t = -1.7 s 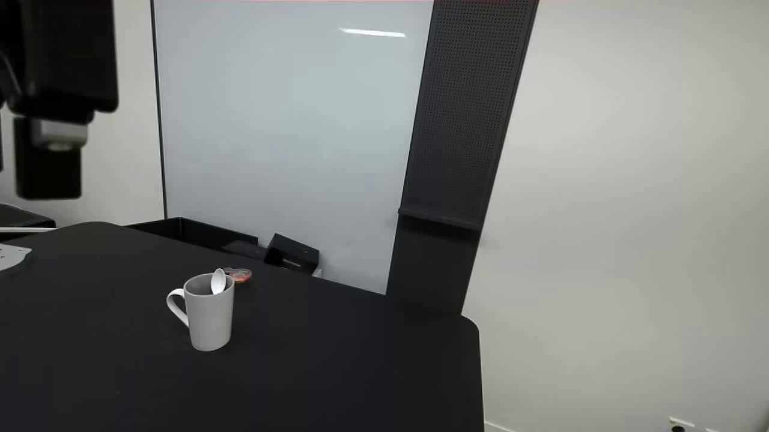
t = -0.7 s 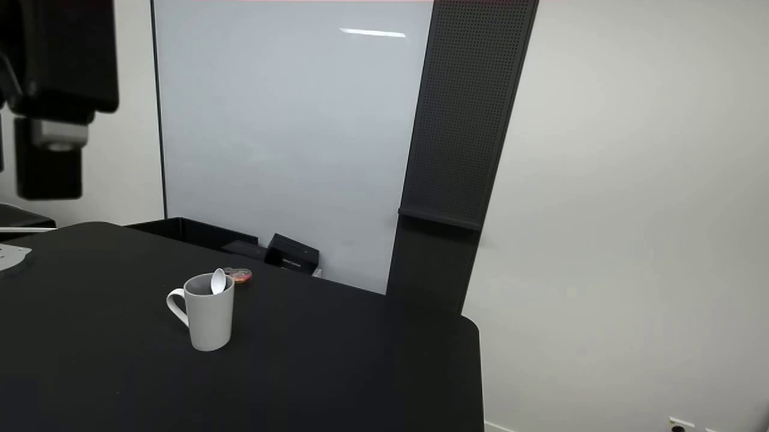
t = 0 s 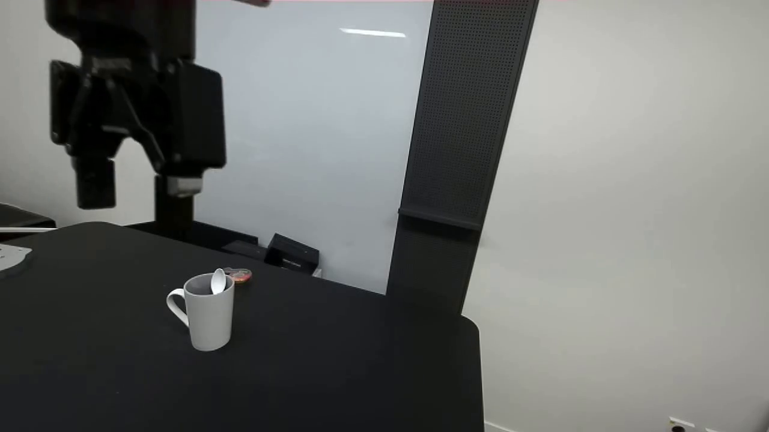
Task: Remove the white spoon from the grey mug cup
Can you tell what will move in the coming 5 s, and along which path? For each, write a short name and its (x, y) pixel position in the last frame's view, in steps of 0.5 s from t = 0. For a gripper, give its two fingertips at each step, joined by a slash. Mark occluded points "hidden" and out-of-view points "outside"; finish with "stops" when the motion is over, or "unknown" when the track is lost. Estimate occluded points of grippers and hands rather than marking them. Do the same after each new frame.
gripper: (173, 228)/(102, 207) (298, 268)/(247, 246) (335, 261)/(310, 242) (312, 248)/(300, 234) (271, 230)/(271, 219) (245, 224)/(255, 213) (221, 222)/(233, 211) (215, 222)/(227, 213) (211, 226)/(224, 217) (214, 239)/(226, 228) (221, 251)/(232, 237)

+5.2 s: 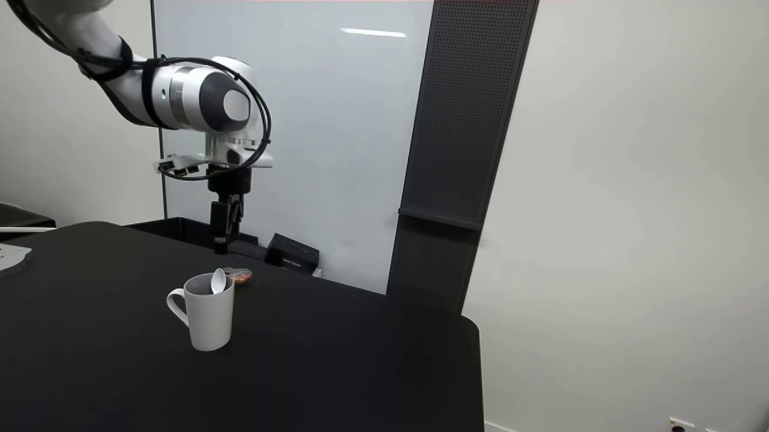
white plastic spoon: (211, 301) (211, 301) (211, 301) (211, 299) (211, 298) (208, 289) (206, 265) (198, 243) (170, 248) (128, 279) (106, 325)
gripper: (223, 254)/(233, 241) (220, 266)/(234, 252) (212, 275)/(228, 261) (212, 276)/(225, 265) (216, 275)/(220, 271) (215, 263)/(216, 263) (214, 239)/(214, 238) (207, 213)/(208, 212) (183, 218)/(183, 218) (142, 246)/(143, 246) (123, 292)/(124, 291)

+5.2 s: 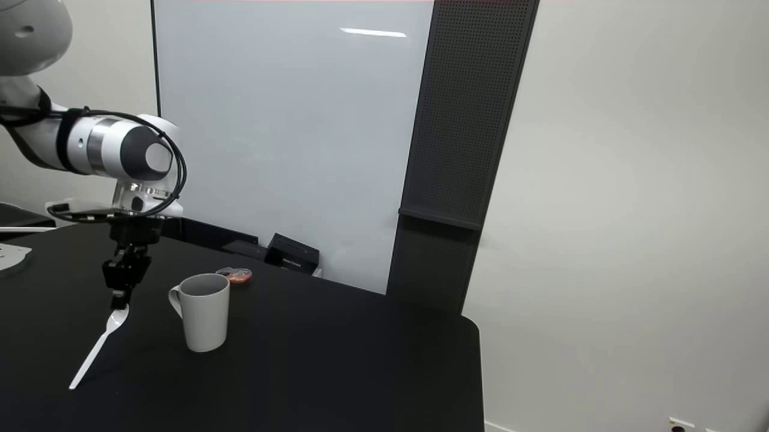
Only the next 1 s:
white plastic spoon: (100, 344) (92, 357) (85, 367)
gripper: (120, 308)/(120, 308) (119, 313)/(128, 308) (137, 273)/(152, 256)

